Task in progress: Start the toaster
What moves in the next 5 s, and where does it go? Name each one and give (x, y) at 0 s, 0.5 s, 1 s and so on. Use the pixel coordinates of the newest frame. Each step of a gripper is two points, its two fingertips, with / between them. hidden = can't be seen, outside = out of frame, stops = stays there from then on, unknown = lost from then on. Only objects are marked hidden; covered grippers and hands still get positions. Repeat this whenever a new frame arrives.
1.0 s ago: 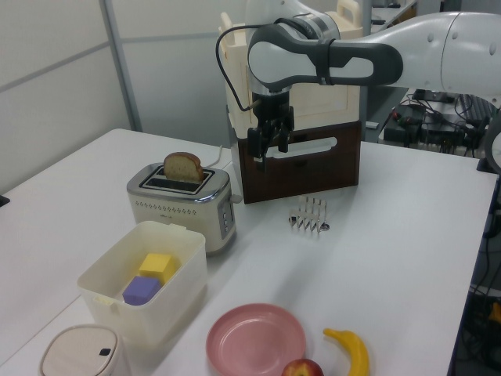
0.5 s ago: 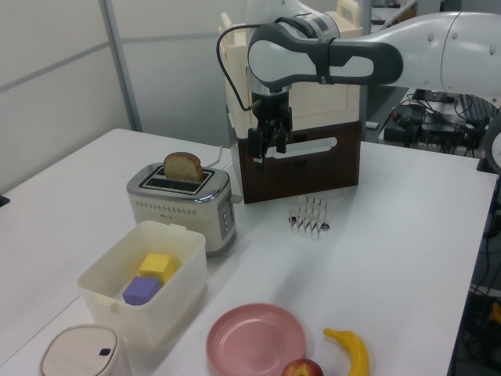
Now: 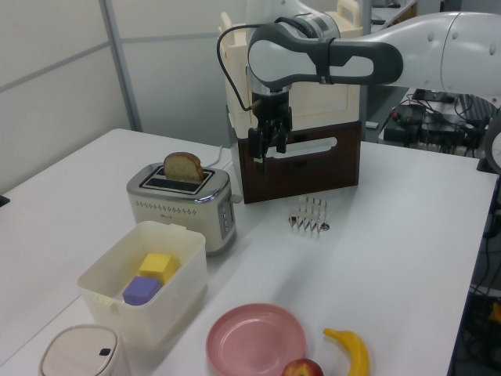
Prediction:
grey toaster lever: (236, 199) (236, 199) (236, 199) (236, 199) (236, 199) (236, 199) (236, 199) (236, 199) (236, 201) (237, 208) (238, 217)
slice of bread: (184, 172) (184, 172) (184, 172) (184, 172) (184, 172) (184, 172) (184, 172) (184, 172) (184, 174) (186, 179) (187, 187)
gripper: (281, 153)/(262, 170) (282, 152)/(263, 169) (279, 160)/(271, 167) (276, 163)/(276, 163) (268, 164)/(268, 164) (253, 171)/(253, 171) (244, 183)/(244, 183) (236, 190)/(236, 190) (237, 197)/(236, 197) (239, 202)/(238, 202) (242, 216)/(242, 216)

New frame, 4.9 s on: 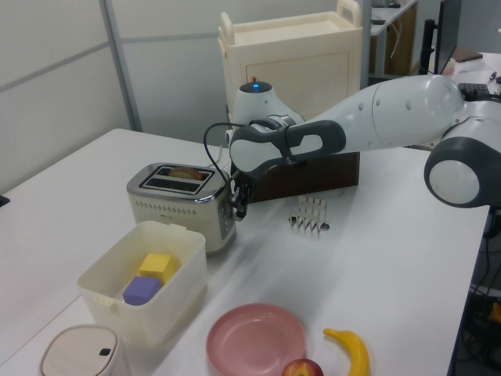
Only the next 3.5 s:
grey toaster lever: (238, 217) (238, 219) (238, 219) (237, 213) (236, 201) stops
slice of bread: (187, 187) (187, 189) (187, 189) (186, 184) (184, 175) stops
gripper: (242, 214)/(241, 214) (242, 216)/(242, 216) (242, 216)/(242, 216) (239, 208)/(239, 208) (240, 192)/(240, 192) (256, 173)/(250, 181) (282, 155)/(269, 172) (287, 152)/(272, 170)

